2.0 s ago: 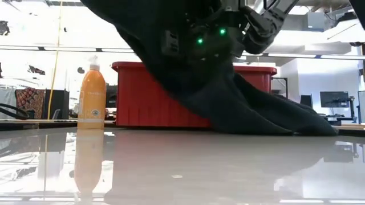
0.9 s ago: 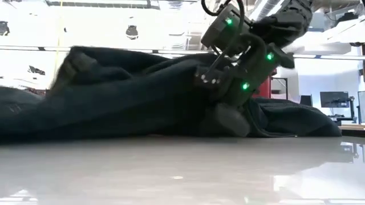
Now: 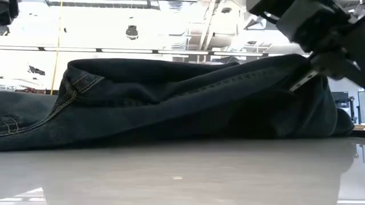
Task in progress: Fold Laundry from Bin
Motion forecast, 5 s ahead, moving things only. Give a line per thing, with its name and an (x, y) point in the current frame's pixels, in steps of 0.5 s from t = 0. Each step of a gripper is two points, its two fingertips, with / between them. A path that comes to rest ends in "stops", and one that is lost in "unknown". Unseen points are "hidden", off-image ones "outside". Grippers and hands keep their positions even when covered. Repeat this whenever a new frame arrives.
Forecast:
dark blue jeans: (171, 104) (159, 107) (156, 111) (154, 116) (154, 116) (155, 115) (160, 112) (171, 105) (178, 115) (180, 118) (180, 118)
right gripper: (274, 96)/(279, 101) outside outside (283, 92)/(294, 97) (285, 110)/(295, 112) (280, 98)/(283, 99) (265, 65)/(268, 66) outside (255, 25)/(272, 27) (260, 55)/(274, 57) (266, 93)/(275, 94)

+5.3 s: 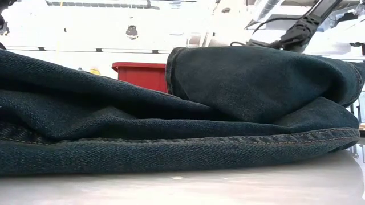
dark blue jeans: (180, 118) (170, 117) (160, 116) (154, 116) (154, 118) (154, 118) (154, 118) (153, 119) (157, 116) (150, 120) (147, 121)
right gripper: (269, 115)/(277, 117) (294, 102)/(299, 103) (318, 88)/(322, 89) (328, 84)/(335, 83) (306, 80)/(316, 83) (255, 67)/(263, 76) (233, 70)/(239, 78) (238, 83)/(242, 86) (273, 71)/(276, 72) (308, 56)/(315, 58) (308, 72)/(319, 75)

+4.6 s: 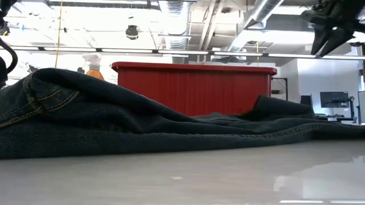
dark blue jeans: (147, 121) (147, 121) (148, 121) (149, 120) (162, 114) (169, 114) (163, 118) (158, 119) (155, 120) (152, 121) (152, 121)
right gripper: (313, 55)/(321, 57) (306, 77)/(318, 79) (304, 81)/(312, 83) (301, 85)/(306, 86) (329, 72)/(332, 73) (352, 68)/(355, 69) (340, 76)/(347, 77) (324, 86)/(335, 87) (320, 103)/(331, 104) (316, 121)/(328, 121) (312, 124)/(323, 124)

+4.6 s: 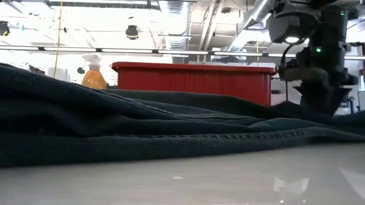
right gripper: (315, 124)/(327, 125) (311, 124)/(322, 124) (308, 123)/(316, 124) (304, 122)/(311, 124) (313, 110)/(318, 110) (310, 97)/(313, 97) (289, 85)/(292, 86) (267, 73)/(272, 75) (264, 84)/(268, 85) (265, 101)/(268, 102) (277, 103)/(281, 103)

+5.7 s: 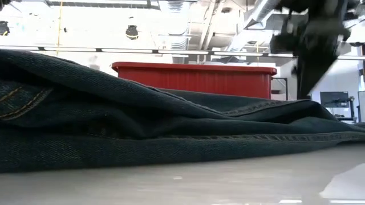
dark blue jeans: (145, 118) (147, 122) (153, 124) (153, 124) (153, 124) (153, 124) (147, 122) (145, 122) (149, 123) (152, 124) (154, 124)
left gripper: outside outside outside (27, 109)/(41, 102) (37, 117)/(48, 111) (44, 119)/(51, 116) (63, 97)/(66, 96) (77, 79)/(74, 76) (84, 74)/(70, 67) (71, 75)/(59, 66) (24, 105)/(32, 100)
right gripper: (298, 101)/(302, 101) (297, 118)/(308, 118) (293, 99)/(299, 99) (301, 81)/(310, 83) (285, 74)/(292, 77) (278, 71)/(285, 75) (278, 71)/(285, 75) (269, 69)/(276, 74) (256, 66)/(262, 73) (243, 71)/(248, 80) (247, 101)/(253, 106)

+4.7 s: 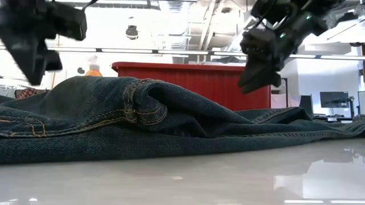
dark blue jeans: (152, 124) (156, 124) (157, 124) (157, 124) (157, 124) (157, 124) (167, 122) (171, 121) (167, 122) (163, 122) (147, 122)
left gripper: (34, 85)/(43, 76) (17, 119)/(24, 115) (10, 132)/(16, 131) (12, 132)/(17, 131) (13, 132)/(18, 131) (13, 132)/(18, 131) (13, 132)/(18, 131) (11, 132)/(17, 131) (9, 133)/(15, 132) (7, 133)/(13, 132) outside
right gripper: (238, 85)/(244, 93) (252, 111)/(259, 115) (262, 99)/(269, 102) (283, 91)/(291, 97) (299, 102)/(312, 102) (303, 115)/(321, 114) (317, 103)/(327, 104) (323, 86)/(327, 87) (318, 77)/(322, 78) (313, 68)/(317, 70) (285, 125)/(291, 126)

